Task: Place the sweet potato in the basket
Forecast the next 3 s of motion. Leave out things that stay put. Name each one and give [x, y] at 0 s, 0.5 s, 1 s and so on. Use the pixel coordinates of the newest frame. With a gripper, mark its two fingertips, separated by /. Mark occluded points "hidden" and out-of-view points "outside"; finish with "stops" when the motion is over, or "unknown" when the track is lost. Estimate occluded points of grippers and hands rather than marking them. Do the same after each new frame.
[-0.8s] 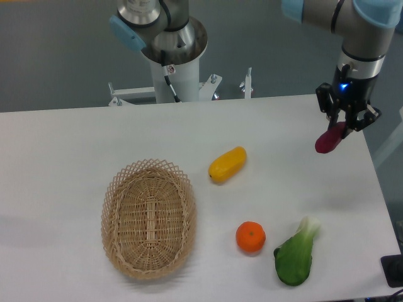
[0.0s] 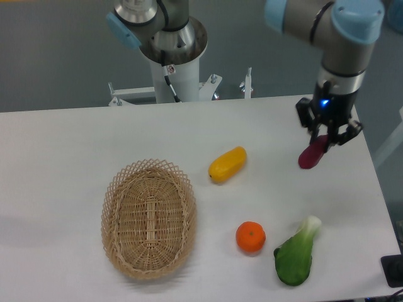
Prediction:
purple sweet potato: [314, 152] [242, 193] [176, 212] [149, 217] [142, 214] [139, 212] [139, 212]
gripper: [325, 148]/[315, 143] [253, 191]/[242, 187] [178, 205]/[168, 202] [157, 212]/[149, 208] [155, 212]/[146, 207] [165, 218]/[136, 203] [240, 205]/[203, 194]

